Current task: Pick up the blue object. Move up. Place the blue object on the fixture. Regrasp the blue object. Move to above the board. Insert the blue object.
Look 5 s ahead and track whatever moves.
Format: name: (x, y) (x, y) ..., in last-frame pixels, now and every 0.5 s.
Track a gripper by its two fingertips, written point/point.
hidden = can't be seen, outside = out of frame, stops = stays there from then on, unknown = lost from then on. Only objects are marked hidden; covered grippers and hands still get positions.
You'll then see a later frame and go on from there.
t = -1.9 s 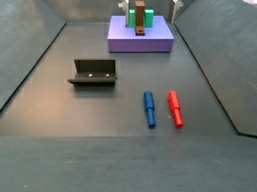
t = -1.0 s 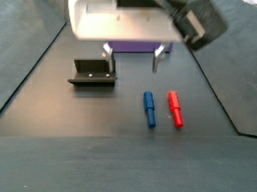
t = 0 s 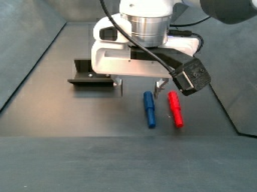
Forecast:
blue peg: (149, 109) (149, 109) (149, 109) (145, 110) (143, 109) (141, 109) (142, 104) (143, 92) (141, 78) (136, 67) (129, 58)
gripper: (120, 94)/(153, 96) (122, 95)/(153, 97) (125, 96)/(156, 98) (135, 97)/(149, 98) (133, 95)/(147, 95) (132, 95)/(146, 96) (131, 90)/(146, 90) (132, 81)/(148, 81) (132, 65)/(147, 66) (129, 51)/(144, 53) (127, 43)/(142, 46)

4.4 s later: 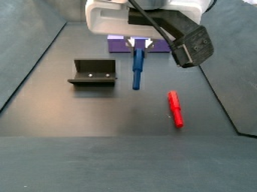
blue peg: (138, 69) (131, 60) (124, 51) (116, 42) (110, 46) (104, 49) (97, 54) (93, 58) (93, 60) (94, 62) (94, 62)
gripper: (130, 54)/(145, 56) (127, 43)/(142, 45) (121, 39)/(136, 41) (110, 29)/(124, 30) (104, 31)/(117, 31) (96, 36)/(110, 37) (89, 39)/(102, 40) (87, 45)/(100, 46) (85, 45)/(98, 46) (86, 47)/(99, 48) (87, 49)/(100, 50)

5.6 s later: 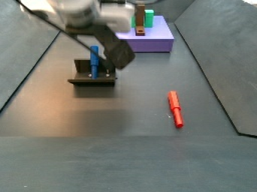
gripper: (75, 35)/(105, 38) (70, 14)/(102, 17) outside outside outside outside (69, 26)/(103, 28) (72, 46)/(103, 48) (78, 50)/(106, 53) (79, 55)/(107, 58) (87, 55)/(100, 56)

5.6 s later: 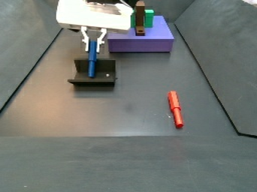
blue peg: (92, 59) (89, 39) (85, 20) (76, 0) hidden hidden hidden hidden hidden hidden (139, 6)
gripper: (86, 52)/(99, 53) (86, 52)/(99, 54) (81, 33)/(95, 35) outside outside outside outside outside outside outside outside

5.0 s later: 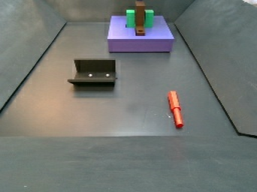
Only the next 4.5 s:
blue peg: (139, 6) (139, 7) (138, 8) (138, 9) (138, 9) (138, 9) (138, 10) (138, 11) stops
gripper: outside outside outside (131, 5)/(140, 5) stops

